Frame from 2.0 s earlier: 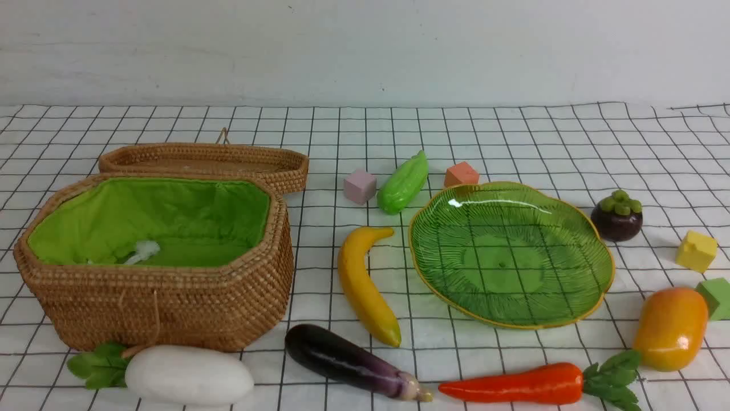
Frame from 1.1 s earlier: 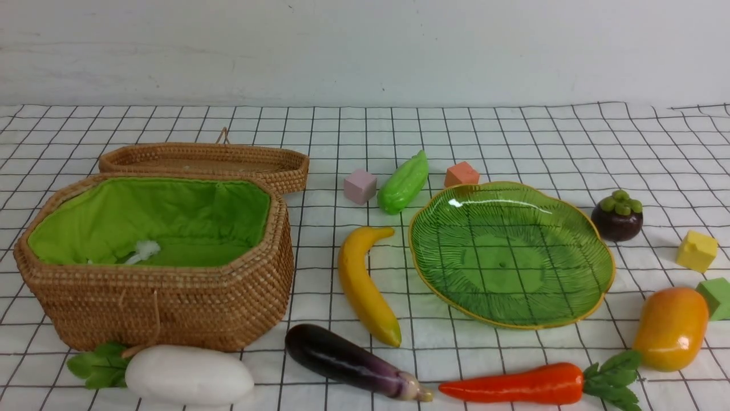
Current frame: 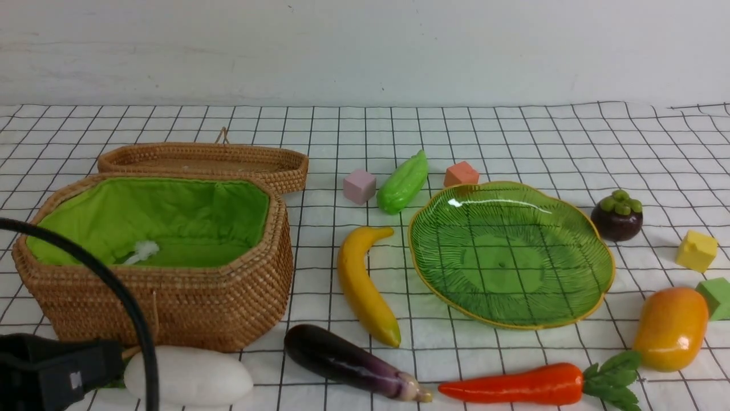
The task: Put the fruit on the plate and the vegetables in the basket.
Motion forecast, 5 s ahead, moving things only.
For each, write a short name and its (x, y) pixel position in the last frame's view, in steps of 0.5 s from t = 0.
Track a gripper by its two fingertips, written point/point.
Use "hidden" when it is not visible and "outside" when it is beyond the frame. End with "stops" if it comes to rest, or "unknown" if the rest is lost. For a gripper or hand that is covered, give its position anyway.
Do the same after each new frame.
white radish with green leaves: (171, 374) (171, 374) (171, 374) (171, 374) (171, 374) (171, 374) (166, 379) (144, 400) hidden (99, 343) (136, 202)
robot's left gripper: (114, 362)/(114, 362) (145, 402)/(145, 402) (151, 407)/(151, 408) (195, 367)/outside (209, 360)/outside (198, 366)/outside (212, 355)/outside (203, 388)/outside (191, 402)/outside (143, 294)/(148, 354) (205, 163)/(208, 214)

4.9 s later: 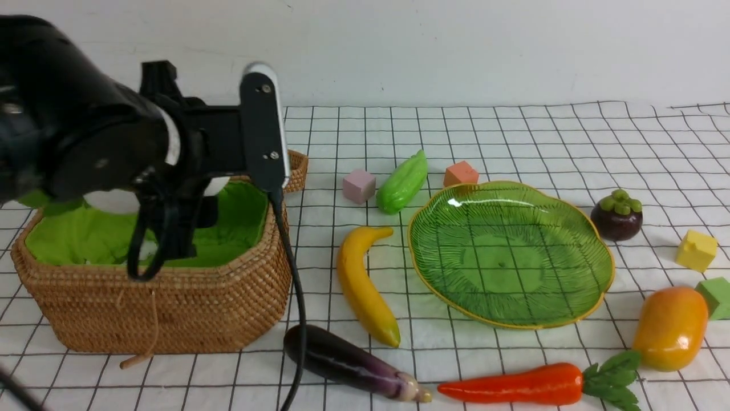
white radish with green leaves: (137, 192) (147, 236) (169, 277) hidden hidden hidden hidden hidden (169, 277) stops
purple eggplant: (351, 362) (351, 362) (351, 362) (351, 362) (341, 373) (321, 318) (284, 289) (243, 271) (202, 254) (194, 250) (194, 250)
robot's left gripper: (199, 148)/(203, 202) (210, 154)/(217, 207) (252, 221)/(264, 240) (349, 349)/(350, 372) (356, 362)/(349, 403) (351, 337)/(344, 375) (174, 179)/(181, 217) (142, 160)/(158, 220) (360, 273)/(360, 273) (338, 289)/(381, 300) (351, 291)/(388, 297)

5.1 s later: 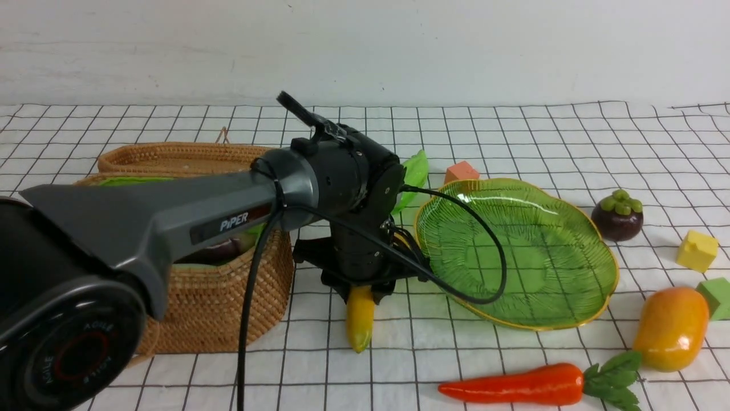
yellow banana: (367, 287) (344, 203) (501, 204) (529, 239) (534, 250) stops
green leaf-shaped glass plate: (517, 253) (541, 257) stops
robot's left gripper: (353, 294)/(380, 298) (320, 209)/(348, 215) (461, 211)/(488, 223) (513, 242)/(532, 263) (481, 244)/(504, 270) (445, 209)/(468, 232) (404, 131)/(404, 131) (379, 186)/(379, 186) (183, 206)/(183, 206) (32, 225)/(32, 225) (15, 269)/(15, 269)
robot's right gripper: outside outside outside outside outside outside outside outside (534, 235)/(538, 234) (379, 156)/(394, 157) (360, 152)/(383, 157)

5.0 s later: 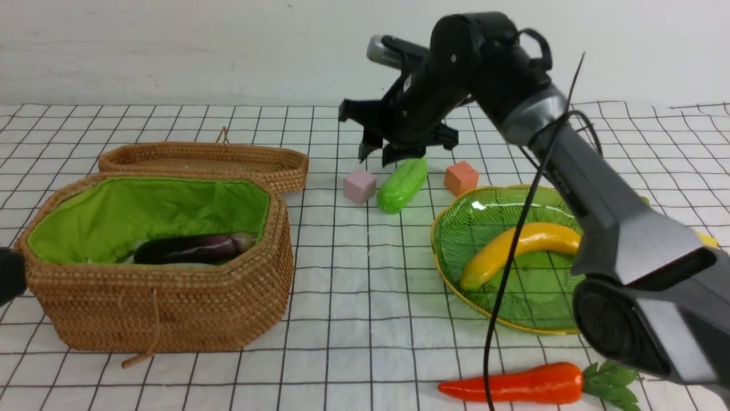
robot's left gripper: (15, 269)/(15, 269) (9, 258)/(9, 258) (16, 262)/(16, 262) (24, 269)/(24, 269) (35, 281)/(35, 281) (40, 286)/(40, 286) (40, 286)/(40, 286) (45, 291)/(45, 291) (48, 299)/(48, 299) (48, 303)/(48, 303) (49, 314)/(49, 314)
robot's right gripper: (360, 152)/(383, 157) (402, 161)/(425, 164) (398, 167)/(440, 179) (393, 165)/(433, 175) (392, 178)/(431, 183) (395, 189)/(434, 192) (379, 169)/(417, 170) (375, 204)/(412, 203) (377, 208)/(415, 212) (373, 182)/(410, 181) (396, 169)/(432, 174)

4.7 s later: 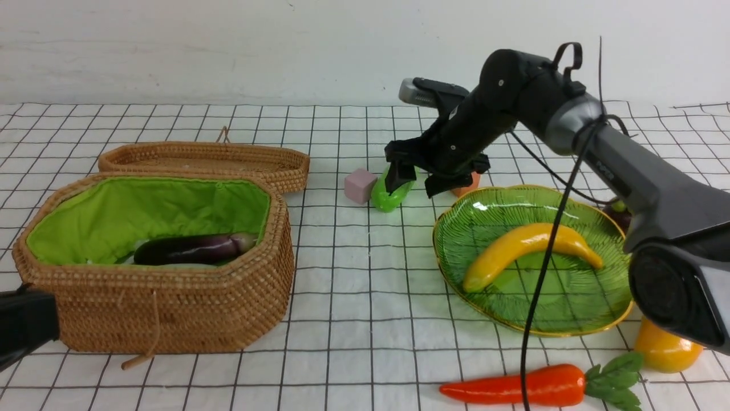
green gourd: (395, 185) (395, 186) (396, 187) (412, 191) (418, 193) (421, 192) (430, 155) (440, 109) (449, 63) (341, 105) (235, 149)
robot's left gripper: (49, 311)/(49, 311) (53, 318)/(53, 318) (60, 327)/(60, 327) (63, 331)/(63, 331) (63, 331)/(64, 331) (63, 331)/(64, 331) (63, 331)/(64, 332) (63, 331)/(64, 332) (51, 325)/(53, 326) (58, 359)/(59, 361) outside
robot's right gripper: (387, 186)/(424, 189) (392, 161)/(426, 166) (391, 177)/(424, 179) (408, 185)/(442, 185) (400, 173)/(434, 174) (403, 180)/(442, 188) (401, 192)/(436, 197) (398, 170)/(428, 175) (425, 65)/(460, 68) (566, 152)/(610, 140) (200, 166)/(231, 135)

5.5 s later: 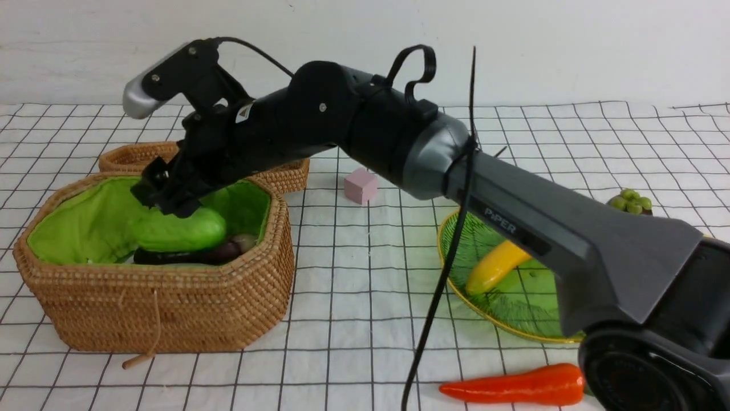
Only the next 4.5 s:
green gourd: (169, 227) (143, 225) (117, 224) stops
orange carrot with green leaves: (545, 384) (545, 384) (545, 384) (547, 382) (550, 385) (434, 283) (254, 159) (135, 226) (111, 240) (111, 240)
robot's right gripper: (138, 189)/(181, 147) (307, 106)/(322, 92) (573, 317)/(577, 305) (507, 401)/(504, 350) (502, 408)/(497, 361) (501, 394)/(503, 364) (148, 95)/(173, 62) (86, 190)/(117, 134) (348, 102)/(373, 80) outside

